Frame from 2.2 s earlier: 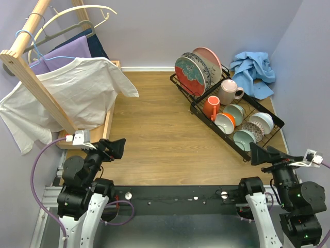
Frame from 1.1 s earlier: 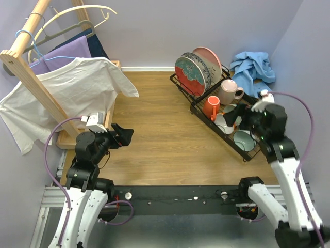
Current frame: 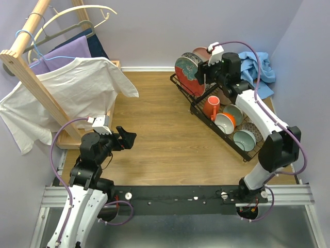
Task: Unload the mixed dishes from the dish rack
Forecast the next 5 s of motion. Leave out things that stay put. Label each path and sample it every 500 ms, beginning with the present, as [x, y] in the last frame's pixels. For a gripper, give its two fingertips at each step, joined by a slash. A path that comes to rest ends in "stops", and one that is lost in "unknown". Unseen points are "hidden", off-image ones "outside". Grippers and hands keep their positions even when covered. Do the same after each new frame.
red and teal plate: [190, 77] [190, 77] [190, 77] [192, 76] [194, 76] [187, 95] [179, 118] [175, 119] [174, 121] [173, 125] [172, 123]
robot's left gripper: [120, 134]/[135, 133] [120, 134]/[135, 133] [120, 134]/[135, 133] [120, 134]/[135, 133] [121, 131]/[136, 131] [132, 124]/[145, 123] [143, 131]/[153, 127] [147, 132]/[154, 126] [142, 135]/[148, 129] [154, 130]/[159, 125] [160, 127]/[160, 127]
robot's right gripper: [194, 75]/[206, 70] [191, 73]/[198, 69] [193, 72]/[196, 71] [194, 72]/[197, 70] [199, 68]/[202, 66] [195, 92]/[197, 92] [188, 119]/[190, 120] [185, 117]/[186, 118] [185, 118]/[186, 119] [182, 123]/[183, 124] [182, 122]/[183, 123]

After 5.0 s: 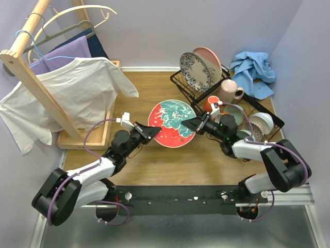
red and teal plate: [172, 123] [158, 118] [150, 117] [148, 118] stops
white plate with dark floral rim: [195, 72] [195, 72] [195, 72] [195, 72] [195, 72] [195, 72] [195, 72] [195, 72] [195, 72] [197, 71] [202, 69]
robot's left gripper: [160, 127]/[160, 127] [147, 123]/[147, 123] [139, 124]/[139, 124] [137, 126]/[143, 116] [131, 128]/[142, 118] [123, 133]/[137, 125] [116, 128]/[132, 125] [115, 130]/[130, 130] [115, 130]/[130, 130] stops
robot's right gripper: [182, 122]/[183, 123] [186, 114]/[195, 117] [195, 117]/[206, 118] [199, 118]/[212, 118] [202, 113]/[218, 112] [203, 99]/[221, 97] [204, 73]/[222, 70] [198, 67]/[211, 63] [203, 70]/[205, 69] [203, 69]/[205, 68] [212, 62]/[215, 61]

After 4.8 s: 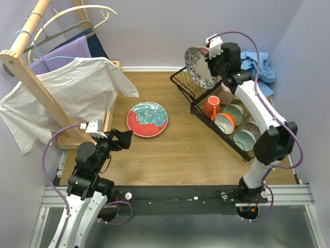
white plate with dark floral rim: [201, 68] [203, 71] [195, 87] [187, 104] [180, 117] [175, 121] [167, 125] [148, 123] [146, 118] stops
robot's left gripper: [116, 130]/[131, 130] [123, 127]/[137, 126] [135, 122]/[148, 120] [151, 125]/[162, 122] [159, 124]/[166, 120] [165, 122]/[165, 122] [152, 128]/[152, 128] [133, 127]/[133, 127] [135, 125]/[136, 124] [133, 126]/[140, 117] [133, 129]/[144, 120]
robot's right gripper: [208, 66]/[210, 64] [214, 70]/[217, 69] [201, 104]/[203, 104] [194, 116]/[195, 117] [193, 120]/[193, 121] [193, 122]/[193, 123] [192, 120]/[198, 125] [193, 120]/[202, 122] [195, 122]/[204, 123] stops

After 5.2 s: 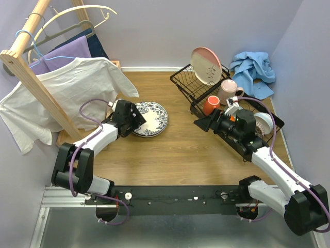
pink and cream plate: [206, 66] [206, 66] [206, 66] [206, 66] [206, 66] [206, 66] [206, 66] [210, 65] [215, 63] [210, 74] [200, 99]
robot's left gripper: [133, 129]/[145, 121] [133, 129]/[146, 122] [131, 135]/[145, 127] [128, 128]/[143, 123] [121, 128]/[136, 128] [120, 129]/[136, 131] [121, 129]/[137, 132] [121, 129]/[137, 132] [121, 129]/[137, 132] [126, 128]/[141, 129] [138, 122]/[151, 122]
robot's right gripper: [195, 121]/[205, 122] [196, 119]/[206, 120] [196, 116]/[207, 117] [201, 99]/[216, 98] [217, 69]/[235, 68] [211, 62]/[223, 58] [210, 67]/[213, 66] [212, 68]/[214, 66] [218, 62]/[221, 60] [217, 72]/[220, 71] [207, 97]/[209, 97]

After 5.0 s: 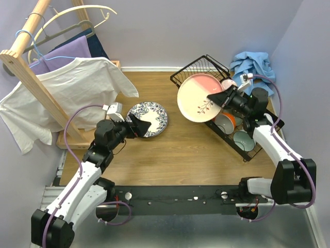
pink and cream plate: [201, 98] [192, 113] [191, 117] [192, 118] [183, 120] [158, 120] [145, 119] stops
robot's left gripper: [137, 123]/[150, 122] [156, 124]/[167, 122] [169, 124]/[178, 121] [177, 119]/[177, 118] [171, 124]/[172, 123] [140, 122]/[140, 122] [130, 123]/[131, 123] [133, 124]/[133, 123] [134, 123]/[137, 117] [132, 128]/[141, 119] [131, 129]/[142, 121]
robot's right gripper: [208, 96]/[209, 96] [200, 111]/[200, 112] [200, 115]/[200, 116] [200, 116]/[200, 117] [199, 116]/[200, 122] [199, 114]/[205, 117] [199, 116]/[206, 120] stops

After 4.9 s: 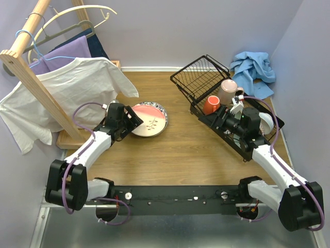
robot's left gripper: [131, 130]/[142, 121] [131, 130]/[144, 122] [131, 131]/[145, 124] [132, 131]/[147, 125] [128, 125]/[144, 121] [115, 127]/[132, 127] [114, 129]/[131, 131] [117, 128]/[133, 131] stops
robot's right gripper: [200, 118]/[208, 121] [200, 117]/[208, 120] [200, 117]/[208, 120] [200, 116]/[209, 119] [205, 110]/[217, 111] [213, 106]/[229, 106] [217, 110]/[235, 109] [212, 109]/[228, 109] [209, 99]/[225, 100] [206, 102]/[221, 102] [206, 103]/[219, 103]

